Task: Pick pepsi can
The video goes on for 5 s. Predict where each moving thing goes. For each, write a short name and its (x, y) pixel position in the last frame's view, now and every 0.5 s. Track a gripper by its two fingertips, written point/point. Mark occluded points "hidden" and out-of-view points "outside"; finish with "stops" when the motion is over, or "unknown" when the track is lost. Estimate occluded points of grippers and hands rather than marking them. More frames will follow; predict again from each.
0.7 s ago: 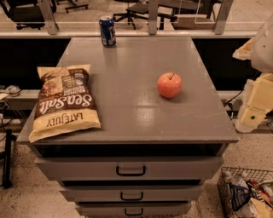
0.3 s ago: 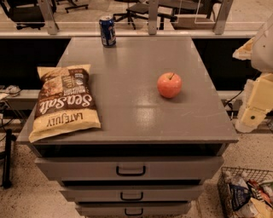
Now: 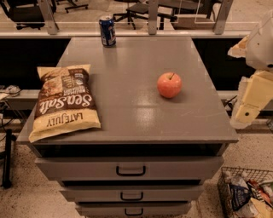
robot gripper with yellow fingers: (236, 126)/(234, 115) (200, 101)/(199, 93) (177, 86)/(177, 79) (160, 77)/(161, 70) (144, 68)/(145, 62) (127, 55)/(129, 50) (122, 51)/(122, 47) (117, 50)/(118, 45) (104, 46)/(111, 39) (94, 42)/(106, 35) (87, 42)/(103, 33)

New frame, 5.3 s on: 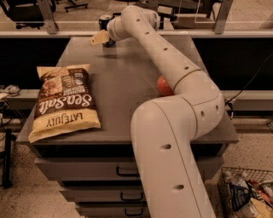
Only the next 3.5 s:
blue pepsi can: (108, 32) (108, 32) (108, 32) (106, 30) (112, 24) (121, 18) (132, 17) (136, 22)
robot gripper with yellow fingers: (89, 43)/(107, 32) (90, 40)/(110, 29) (89, 37)/(111, 27) (94, 32)/(110, 26) (102, 25)/(116, 20) (111, 19)/(124, 14) (122, 18)/(131, 14) (127, 23)/(136, 17)

